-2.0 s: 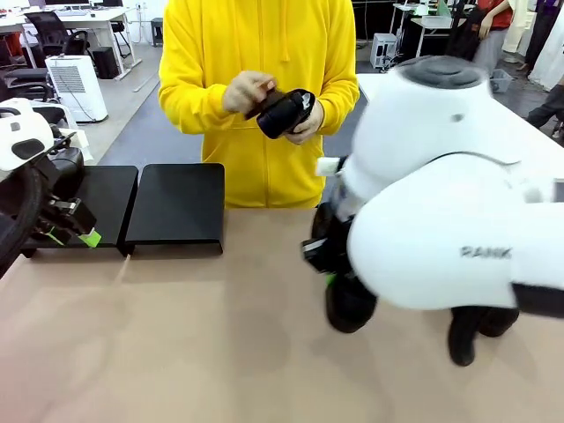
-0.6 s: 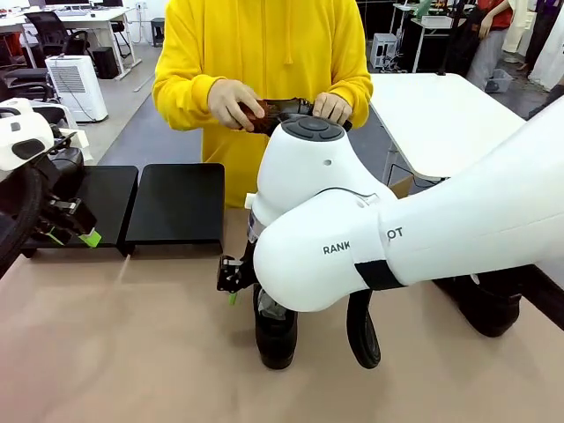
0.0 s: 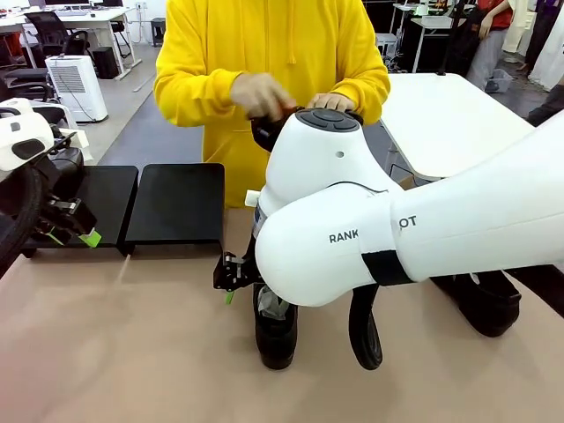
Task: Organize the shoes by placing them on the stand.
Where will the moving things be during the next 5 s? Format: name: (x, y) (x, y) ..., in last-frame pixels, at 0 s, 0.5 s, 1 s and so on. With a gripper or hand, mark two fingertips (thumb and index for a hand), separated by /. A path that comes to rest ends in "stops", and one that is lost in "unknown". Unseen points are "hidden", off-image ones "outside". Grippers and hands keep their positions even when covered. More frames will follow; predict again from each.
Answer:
black leather shoe: (276, 309) (276, 309) (276, 309) (276, 309) (276, 309) (276, 309) (276, 309) (275, 309) (274, 309) (271, 313) (247, 301)
black leather shoe: (307, 130) (308, 133) (306, 134) (303, 135) (300, 136) (301, 131) (303, 124) (306, 113) (311, 95) (316, 94) (324, 94)
brown wooden shoe brush: (280, 112) (280, 111) (284, 109) (285, 111) (283, 116) (279, 111) (275, 103) (275, 95) (287, 91) (292, 85) (297, 82)
hand on the left: (284, 99)/(294, 106) (289, 100)/(306, 108) (292, 97)/(308, 103) (294, 97)/(309, 103) (292, 101)/(308, 110) (286, 96)/(297, 106) (279, 89)/(284, 99) (278, 82)/(278, 91) (291, 75)/(295, 78) (300, 66)/(305, 64) (307, 65)/(314, 61)
hand on the right: (308, 108)/(314, 116) (309, 109)/(316, 119) (310, 108)/(314, 122) (310, 106)/(312, 124) (309, 106)/(308, 124) (311, 104)/(313, 123) (315, 103)/(320, 122) (321, 99)/(326, 121) (332, 91)/(322, 120) (336, 94)/(319, 118) (341, 98)/(319, 117)
robot's left gripper: (95, 242)/(69, 239) (95, 242)/(69, 239) (95, 242)/(69, 239) (161, 289)/(135, 283) (228, 294)/(198, 298) (258, 301)/(228, 304) (268, 303)/(239, 305) (265, 318)/(240, 319) (257, 317)/(255, 317) (255, 318)/(254, 318) (246, 324)/(244, 324)
robot's right gripper: (278, 302)/(229, 298) (278, 303)/(229, 299) (302, 278)/(254, 269) (417, 268)/(369, 244) stops

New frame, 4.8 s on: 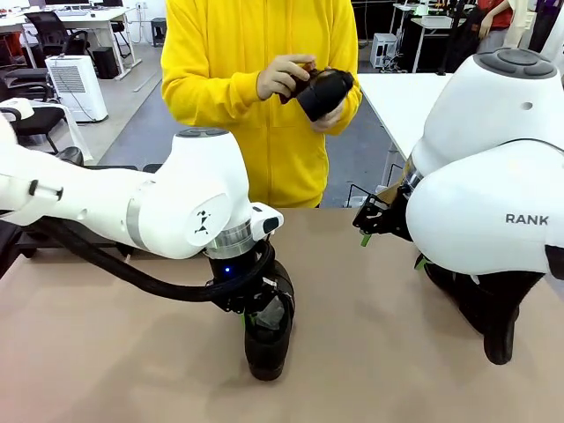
black leather shoe: (269, 319) (214, 274) (158, 229) (103, 183) (99, 181) (94, 180) (91, 186) (90, 194) (89, 201) stops
black leather shoe: (323, 93) (325, 94) (326, 95) (328, 96) (324, 93) (324, 91) (335, 93) (333, 100) (334, 106) (341, 110) (337, 106)
brown wooden shoe brush: (297, 82) (297, 82) (298, 82) (298, 82) (294, 75) (292, 74) (289, 90) (291, 95) (294, 101) (298, 106) (301, 95)
hand on the left: (308, 65)/(315, 60) (307, 65)/(314, 61) (306, 65)/(313, 63) (305, 65)/(312, 64) (301, 57)/(309, 55) (300, 57)/(307, 53) (300, 75)/(308, 72) (305, 80)/(313, 77) (309, 86)/(317, 82) (312, 91)/(319, 88) (311, 77)/(319, 73)
hand on the right: (341, 97)/(323, 119) (340, 100)/(314, 115) (340, 103)/(306, 110) (339, 106)/(297, 106) (339, 104)/(296, 106) (342, 105)/(301, 108) (358, 121)/(331, 115) (359, 108)/(348, 115) (361, 98)/(363, 115) (367, 102)/(370, 119) (363, 104)/(362, 121)
robot's left gripper: (252, 323)/(250, 323) (202, 303)/(200, 302) (104, 238)/(102, 238) (79, 196)/(77, 196) (76, 182)/(75, 182) (76, 193)/(75, 193) (73, 197)/(71, 198) (82, 190)/(60, 192) (87, 179)/(47, 181) (90, 184)/(50, 187) (90, 182)/(50, 185)

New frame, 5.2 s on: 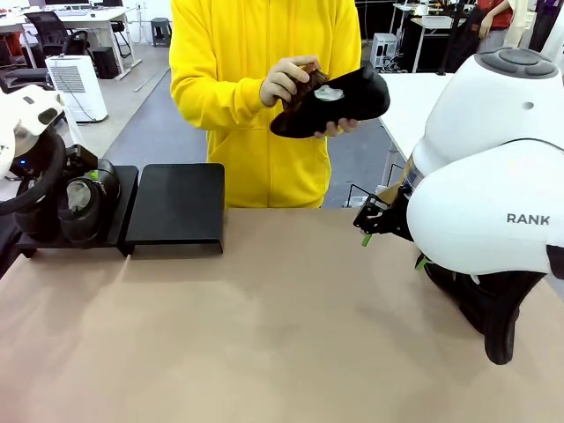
black leather shoe: (331, 103) (349, 100) (336, 98) (335, 91) (337, 83) (338, 75) (338, 72) (336, 78) (323, 87) (325, 99) (310, 114)
brown wooden shoe brush: (302, 86) (298, 108) (307, 85) (303, 82) (296, 82) (292, 82) (298, 78) (300, 83) (309, 72) (291, 85) (280, 100)
hand on the left: (310, 67)/(318, 62) (308, 93)/(315, 88) (322, 69)/(331, 63) (314, 66)/(323, 65) (302, 68)/(310, 73) (293, 68)/(301, 78) (300, 61)/(306, 71) (302, 65)/(308, 69) (309, 57)/(316, 57) (297, 68)/(304, 67) (293, 85)/(300, 82)
hand on the right: (359, 105)/(354, 123) (372, 100)/(375, 118) (362, 94)/(365, 111) (355, 96)/(351, 102) (350, 100)/(337, 92) (344, 103)/(324, 85) (335, 100)/(316, 85) (339, 102)/(314, 93) (332, 105)/(299, 104) (335, 115)/(295, 108) (346, 115)/(333, 127)
robot's left gripper: (94, 177)/(54, 180) (106, 167)/(64, 173) (127, 248)/(88, 257) (117, 243)/(77, 252) stops
robot's right gripper: (415, 265)/(367, 242) (415, 265)/(367, 242) (420, 267)/(370, 247) (465, 261)/(415, 256) (464, 268)/(417, 271) (493, 275)/(457, 293) (501, 289)/(465, 306) (517, 282)/(477, 293) (532, 256)/(492, 272) (539, 253)/(497, 266) (529, 268)/(489, 278)

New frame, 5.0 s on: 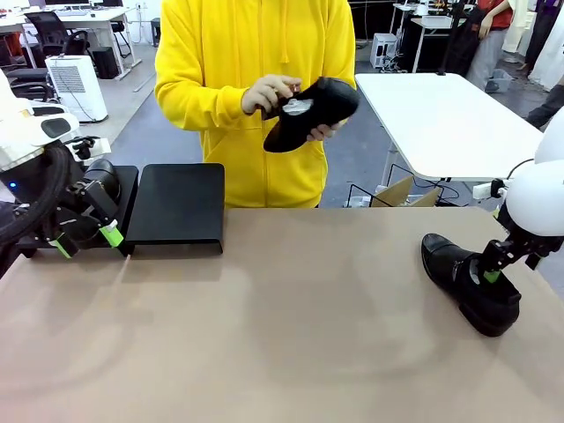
black leather shoe: (471, 285) (471, 285) (471, 285) (475, 284) (475, 271) (434, 246) (413, 248) (400, 256) (367, 270) (334, 284) (301, 298)
black leather shoe: (310, 114) (303, 119) (306, 122) (304, 123) (312, 127) (305, 125) (347, 147) (402, 175) hidden hidden hidden
brown wooden shoe brush: (280, 100) (294, 92) (293, 96) (294, 94) (246, 100) (224, 116) (236, 123) (254, 128) (264, 132) (273, 136) (283, 140)
hand on the left: (293, 85)/(300, 82) (308, 71)/(315, 65) (305, 77)/(312, 72) (305, 76)/(311, 72) (250, 86)/(254, 94) (226, 104)/(228, 118) (239, 111)/(241, 127) (257, 115)/(260, 133) (267, 120)/(269, 138) (277, 124)/(278, 142) (287, 128)/(286, 147)
hand on the right: (346, 115)/(333, 127) (343, 112)/(333, 123) (346, 114)/(336, 125) (344, 115)/(333, 128) (342, 110)/(314, 141) (319, 96)/(293, 134) (354, 119)/(335, 146) (405, 152)/(392, 165) (428, 171)/(415, 183) (452, 190)/(439, 202) (476, 210)/(462, 220)
robot's right gripper: (529, 268)/(489, 278) (523, 271)/(485, 281) (516, 277)/(481, 286) (506, 282)/(490, 286) (497, 273)/(495, 273) (461, 239)/(459, 239) (408, 265)/(405, 265) (423, 257)/(421, 257) (397, 250)/(395, 250) (360, 266)/(358, 265) (325, 305)/(322, 305)

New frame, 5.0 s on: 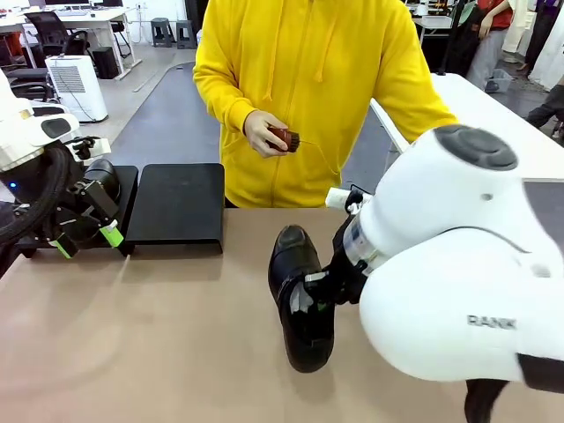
black leather shoe: (301, 298) (299, 311) (296, 324) (294, 335) stops
brown wooden shoe brush: (283, 140) (268, 138) (253, 135) (239, 134) (237, 139) (255, 139) stops
hand on the left: (287, 128)/(286, 147) (271, 125)/(272, 144) (254, 122)/(258, 142) (239, 121)/(244, 141) (237, 126)/(240, 148) (256, 128)/(258, 150) stops
hand on the right: (476, 210)/(462, 220) (418, 205)/(411, 214) (360, 200)/(360, 207) (315, 197)/(321, 203) (320, 203)/(329, 210) (326, 206)/(335, 213) stops
robot's left gripper: (117, 244)/(77, 252) (117, 244)/(77, 252) (117, 244)/(77, 252) (117, 244)/(77, 252) (117, 244)/(77, 252) (117, 244)/(77, 252) (132, 252)/(92, 259) (221, 306)/(177, 312) (229, 303)/(185, 312) (311, 312)/(257, 323) (326, 321)/(273, 332)
robot's right gripper: (325, 305)/(322, 305) (314, 333)/(312, 333) (316, 334)/(304, 333) (324, 328)/(289, 321) (326, 324)/(279, 313) (328, 328)/(281, 317) (352, 307)/(305, 292) (429, 262)/(386, 230) (449, 274)/(409, 238) (445, 270)/(404, 234) (445, 270)/(405, 234)

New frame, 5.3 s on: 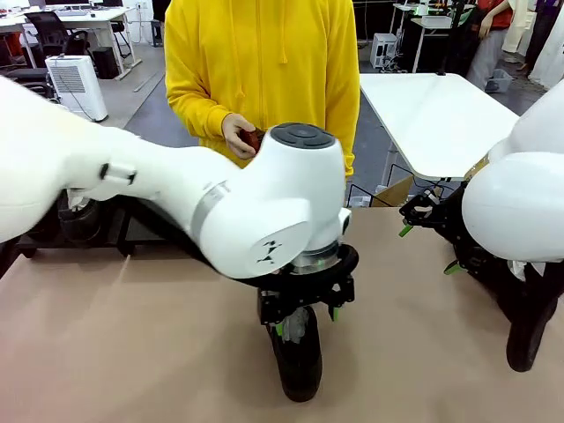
black leather shoe: (294, 335) (294, 335) (294, 335) (295, 336) (296, 339) (276, 318) (223, 259) (170, 201) (153, 185) (146, 182) (146, 186)
robot's left gripper: (336, 317)/(286, 329) (358, 320)/(309, 328) (352, 326)/(308, 330) (332, 339)/(313, 340) (320, 341)/(317, 341) (328, 357)/(324, 357) (253, 287)/(250, 287) (187, 205)/(184, 205) (164, 184)/(162, 184) (161, 186)/(158, 186) (160, 189)/(158, 189)

